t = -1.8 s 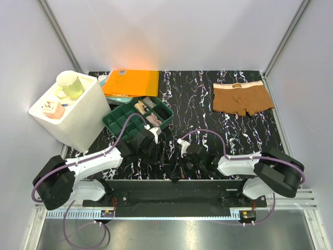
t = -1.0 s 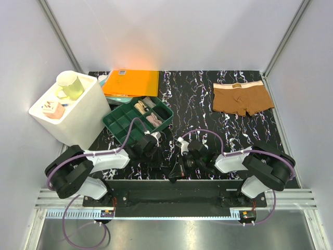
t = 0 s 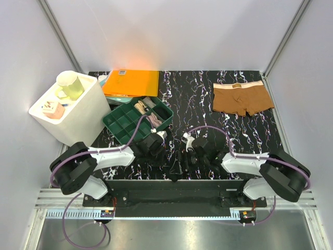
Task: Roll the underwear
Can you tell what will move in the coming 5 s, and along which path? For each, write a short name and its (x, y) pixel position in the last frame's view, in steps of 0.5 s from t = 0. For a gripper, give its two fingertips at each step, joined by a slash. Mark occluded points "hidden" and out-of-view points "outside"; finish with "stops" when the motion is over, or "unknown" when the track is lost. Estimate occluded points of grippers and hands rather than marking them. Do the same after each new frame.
black rolled underwear: (171, 172) (171, 172) (170, 173) (174, 165) (179, 141) (157, 120) (147, 119) (146, 123) (146, 125) stops
robot's left gripper: (169, 165)/(169, 165) (169, 165)/(169, 165) (169, 165)/(169, 165) (162, 157)/(174, 157) (133, 117)/(150, 115) (109, 113)/(127, 111) (109, 118)/(127, 115) (110, 120)/(128, 117) stops
robot's right gripper: (171, 172)/(180, 169) (169, 174)/(175, 172) (172, 174)/(172, 174) (177, 168)/(177, 168) (182, 144)/(182, 144) (160, 119)/(160, 119) (151, 122)/(151, 122) (150, 125)/(150, 125) (148, 130)/(148, 130) (143, 129)/(149, 125) (141, 124)/(151, 118)

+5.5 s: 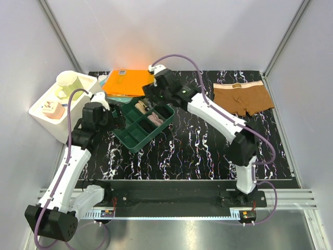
brown underwear with beige waistband: (242, 98) (242, 98) (242, 98) (242, 98) (242, 98) (241, 99) (220, 120) (205, 139) (201, 149) stops
robot's left gripper: (106, 121)/(124, 119) (103, 121)/(122, 119) (104, 121)/(122, 119) (104, 121)/(123, 119) (105, 121)/(123, 119) (104, 120)/(123, 118) (109, 121)/(126, 119) (140, 149)/(154, 147) (158, 162)/(170, 158) (166, 160)/(174, 156) (164, 158)/(169, 155)
robot's right gripper: (149, 103)/(165, 97) (195, 96)/(211, 95) (210, 103)/(219, 103) (211, 104)/(217, 104) (211, 106)/(215, 107) (212, 109)/(212, 109) (200, 136)/(200, 136) (190, 169)/(190, 169) (187, 181)/(187, 181) stops

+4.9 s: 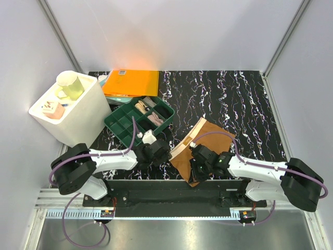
brown underwear with beige waistband: (202, 151) (202, 151) (197, 152) (192, 156) (190, 155) (197, 150) (202, 144) (192, 150) (190, 150) (194, 147) (197, 144)
robot's left gripper: (164, 159)/(170, 155) (166, 155)/(168, 155) (163, 155)/(163, 155) (155, 156)/(155, 156) (168, 145)/(168, 145) (174, 137)/(174, 137) (181, 132)/(181, 132) (168, 140)/(168, 140) (165, 139)/(165, 139) (171, 132)/(171, 132) (177, 126)/(177, 126)
robot's right gripper: (189, 182)/(189, 182) (189, 182)/(189, 182) (185, 183)/(185, 183) (177, 175)/(177, 175) (195, 157)/(195, 157) (208, 147)/(208, 147) (212, 138)/(212, 138) (189, 155)/(189, 155) (191, 141)/(191, 141) (204, 135)/(204, 135) (211, 131)/(211, 131)

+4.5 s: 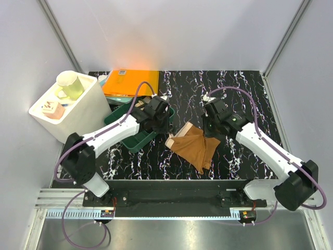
brown underwear with beige waistband: (194, 146) (197, 143) (202, 140) (204, 141) (207, 143) (210, 144) (206, 149) (202, 154) (199, 155) stops
robot's left gripper: (171, 132)/(171, 132) (178, 125)/(178, 125) (187, 121)/(187, 121) (194, 118)/(194, 118) (202, 119)/(202, 119) (198, 122)/(212, 122) (198, 131)/(211, 131) (185, 150)/(198, 151) (186, 152)/(200, 154) (184, 157)/(197, 161) (192, 168)/(205, 174)
robot's right gripper: (204, 135)/(204, 135) (211, 131)/(211, 131) (218, 132)/(218, 132) (220, 138)/(220, 138) (223, 142)/(223, 142) (213, 138)/(224, 141) (205, 144)/(215, 151) (205, 142)/(215, 150) (205, 142)/(215, 149) (201, 142)/(210, 149) (195, 121)/(205, 126)

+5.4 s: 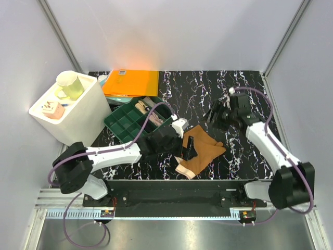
brown underwear with beige waistband: (199, 152) (196, 152) (192, 153) (194, 151) (193, 150) (193, 150) (193, 150) (193, 150) (193, 150) (190, 148) (187, 147)
robot's left gripper: (183, 148)/(197, 154) (182, 150)/(195, 157) (180, 162)/(194, 165) (179, 160)/(193, 161) (180, 146)/(190, 144) (177, 144)/(184, 142) (178, 143)/(184, 141) (179, 142)/(184, 141) (181, 141)/(181, 141) (185, 137)/(185, 137) (181, 123)/(181, 123)
robot's right gripper: (201, 120)/(211, 125) (199, 146)/(208, 153) (192, 135)/(201, 141) (196, 122)/(205, 127) (205, 140)/(212, 143) (200, 163)/(207, 165) (200, 171)/(207, 171) (196, 168)/(203, 168) (198, 171)/(202, 171) (201, 167)/(201, 167) (192, 154)/(192, 154)

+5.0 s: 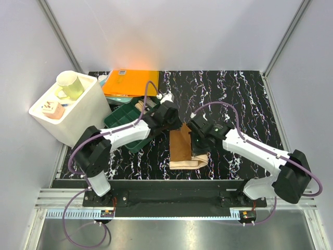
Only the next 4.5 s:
brown underwear with beige waistband: (188, 147) (183, 147) (179, 146) (179, 146) (178, 146) (178, 146) (178, 147) stops
robot's left gripper: (181, 124)/(181, 124) (172, 124)/(172, 124) (167, 125)/(167, 125) (165, 126)/(165, 126) (164, 127)/(164, 127) (164, 128)/(164, 128) (164, 128)/(164, 128) (164, 128)/(164, 128) (164, 128)/(164, 128) (160, 130)/(171, 129)
robot's right gripper: (193, 155)/(193, 155) (184, 154)/(184, 154) (177, 156)/(177, 156) (171, 157)/(171, 157) (168, 160)/(168, 160) (167, 162)/(168, 162) (161, 160)/(170, 159) (178, 150)/(183, 150) (186, 160)/(189, 160) (185, 161)/(190, 161)

